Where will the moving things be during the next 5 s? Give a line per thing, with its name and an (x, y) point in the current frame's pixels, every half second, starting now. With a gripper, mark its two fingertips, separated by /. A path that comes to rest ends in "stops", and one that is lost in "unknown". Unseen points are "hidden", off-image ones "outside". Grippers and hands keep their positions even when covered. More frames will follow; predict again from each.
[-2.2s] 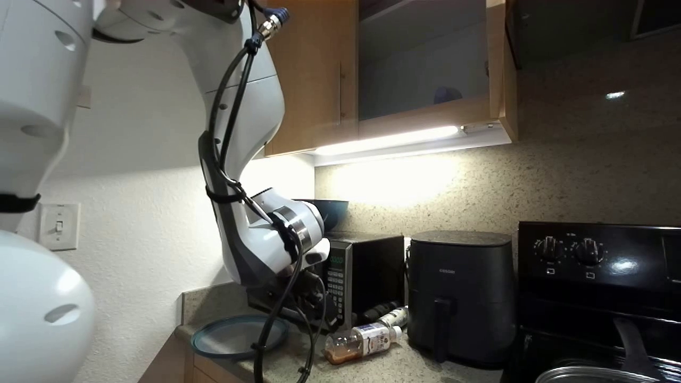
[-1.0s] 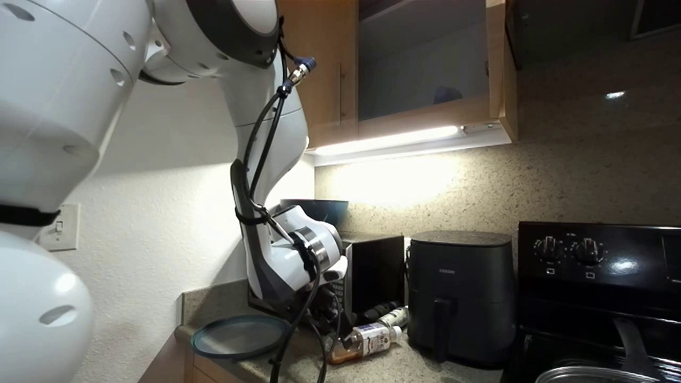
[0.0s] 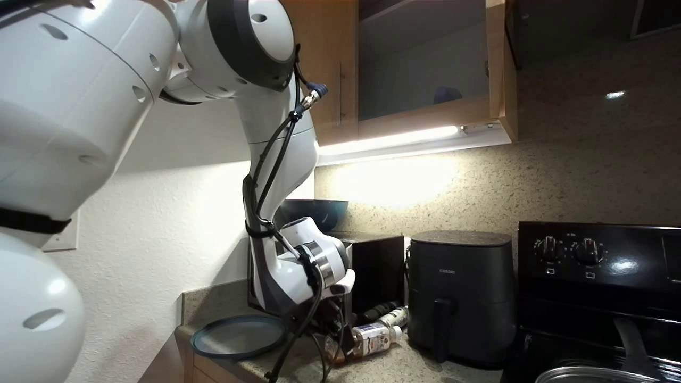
clear plastic drink bottle with white label: (361, 343) (360, 342) (355, 338) (341, 309) (338, 272) (344, 230) (350, 190) (352, 148) (354, 84) (350, 72) (342, 33)
gripper: (350, 359)/(333, 342) (348, 358)/(337, 346) (346, 355)/(335, 344) (326, 328)/(316, 319) (318, 300)/(310, 292) (337, 243)/(329, 240) (340, 222)/(331, 220) (350, 170)/(339, 172) (360, 108)/(347, 115) (359, 98)/(346, 105) (354, 53)/(341, 63)

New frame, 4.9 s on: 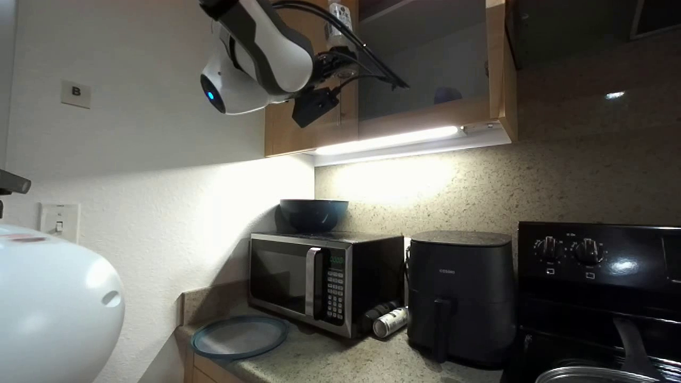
clear plastic drink bottle with white label: (342, 33) (345, 33) (349, 19) (374, 33) (390, 48) (390, 53) (390, 61) (396, 71) (400, 78) stops
gripper: (353, 55)/(340, 66) (357, 55)/(344, 65) (363, 42)/(350, 52) (387, 55)/(372, 63) (398, 68)/(383, 74) (398, 69)/(383, 75) (400, 84)/(386, 87) (410, 103)/(395, 102) (423, 104)/(400, 101) (429, 103)/(404, 99) (419, 102)/(395, 100)

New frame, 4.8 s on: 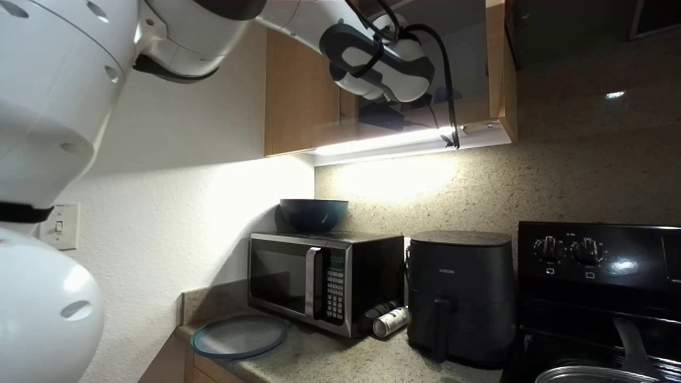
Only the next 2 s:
gripper: (427, 103)/(403, 99) (408, 95)/(383, 95) (402, 85)/(377, 87) (398, 82)/(374, 87) (389, 71)/(365, 78)

